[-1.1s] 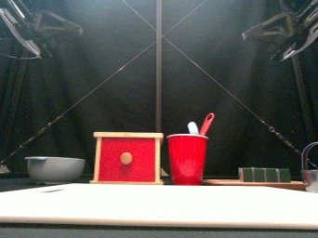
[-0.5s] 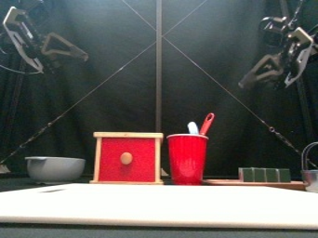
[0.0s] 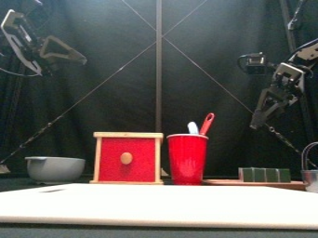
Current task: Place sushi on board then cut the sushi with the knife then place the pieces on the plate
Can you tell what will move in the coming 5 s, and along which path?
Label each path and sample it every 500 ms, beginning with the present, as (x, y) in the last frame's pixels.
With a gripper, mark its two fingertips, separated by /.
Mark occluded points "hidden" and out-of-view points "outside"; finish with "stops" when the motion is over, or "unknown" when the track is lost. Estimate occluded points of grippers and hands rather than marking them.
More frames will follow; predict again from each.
green toy sushi roll: (264, 175) (264, 175) (264, 175) (264, 175) (265, 175) (261, 161) (258, 148) (246, 116) (226, 85) (212, 68) (214, 86)
robot's right gripper: (251, 117)/(252, 122) (254, 129)/(253, 135) (258, 152)/(257, 155) (258, 167)/(258, 168) (258, 168)/(258, 169) (258, 168)/(258, 169) (252, 137)/(254, 142) (246, 101)/(248, 112) (225, 69)/(227, 84) (215, 50)/(218, 69) (214, 69)/(220, 87)

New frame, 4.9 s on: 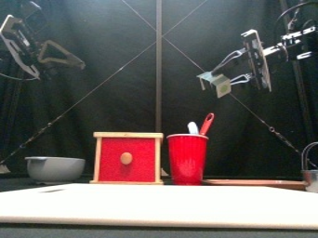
green toy sushi roll: (215, 84) (212, 93) (201, 86) (203, 88) (215, 108) (220, 126) (215, 134) (204, 141) (197, 146) (192, 149) (186, 152)
robot's left gripper: (82, 62)/(82, 62) (82, 63)/(82, 62) (82, 64)/(81, 63) (82, 65)/(81, 64) (81, 67)/(81, 67) (80, 69)/(80, 69) (80, 70)/(79, 70) (79, 72)/(78, 72) (77, 75)/(77, 75) (76, 78)/(76, 77) (76, 83)/(76, 83)
robot's right gripper: (215, 65)/(221, 84) (211, 75)/(218, 95) (201, 65)/(207, 87) (200, 76)/(209, 95) (212, 96)/(224, 116) (216, 108)/(233, 130) (208, 114)/(228, 136) (197, 119)/(218, 141) (189, 121)/(213, 142) (182, 118)/(211, 137) (176, 127)/(207, 146)

